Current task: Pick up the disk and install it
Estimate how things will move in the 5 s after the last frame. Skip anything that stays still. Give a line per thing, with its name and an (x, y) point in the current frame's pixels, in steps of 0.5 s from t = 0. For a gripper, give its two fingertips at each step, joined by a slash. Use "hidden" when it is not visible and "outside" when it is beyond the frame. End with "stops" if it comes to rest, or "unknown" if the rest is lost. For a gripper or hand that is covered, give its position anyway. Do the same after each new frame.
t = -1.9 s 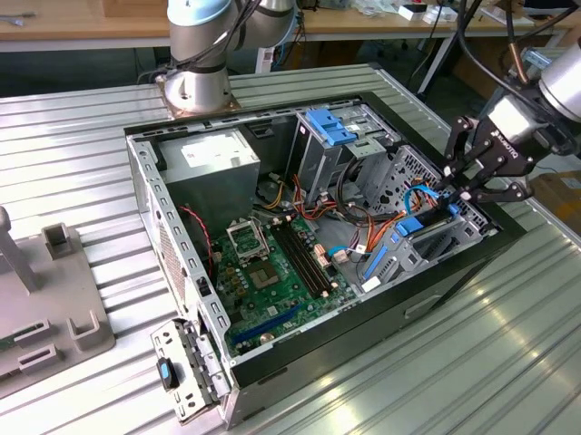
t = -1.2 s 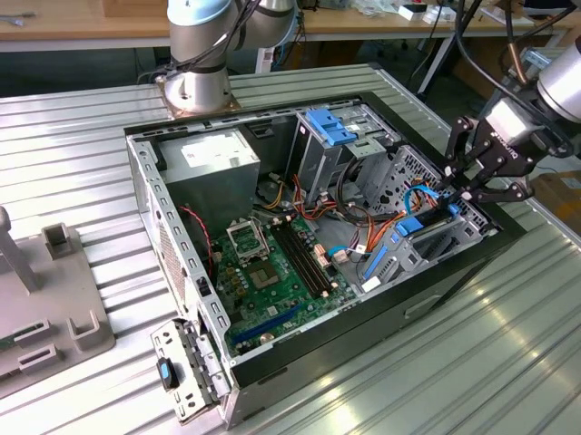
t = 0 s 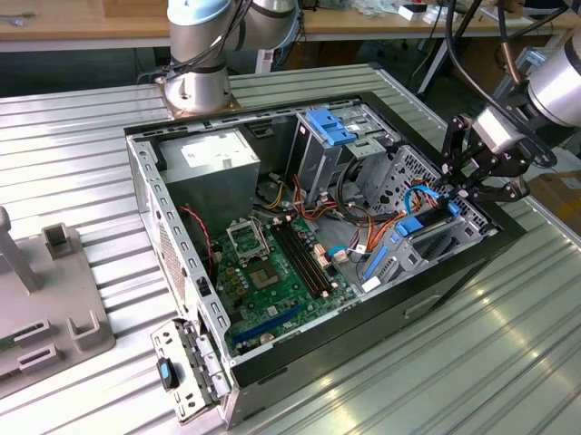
gripper: (441, 182)/(449, 193) (436, 183)/(444, 195) (440, 182)/(448, 194) (446, 191)/(456, 202) (447, 191)/(456, 202) (446, 192)/(455, 203) (443, 194)/(453, 205) (439, 198)/(449, 210) stops

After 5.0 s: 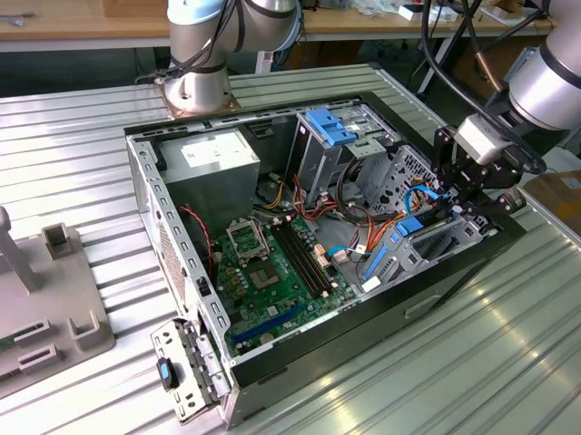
gripper: (435, 200)/(445, 211) (436, 199)/(445, 211) (440, 194)/(449, 206) (446, 186)/(456, 197) (449, 182)/(459, 193) (451, 178)/(462, 189) (449, 180)/(459, 192) (448, 184)/(458, 196) (448, 189)/(458, 201) (446, 187)/(460, 203) (441, 187)/(458, 207)

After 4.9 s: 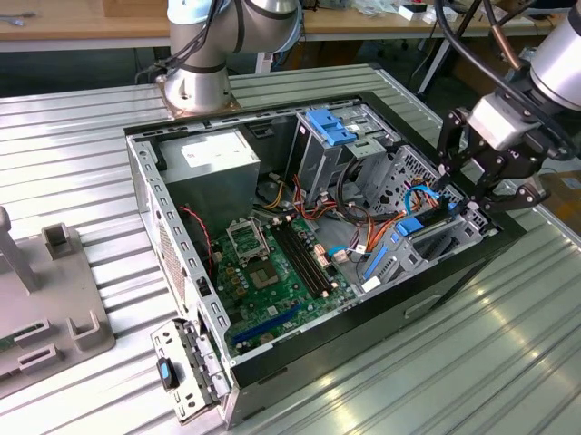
gripper: (442, 187)/(459, 208) (435, 185)/(453, 205) (437, 187)/(455, 206) (442, 193)/(450, 201) (443, 194)/(449, 200) (444, 195)/(447, 199) (444, 195)/(447, 199) (443, 195)/(447, 199) (441, 197)/(444, 201) stops

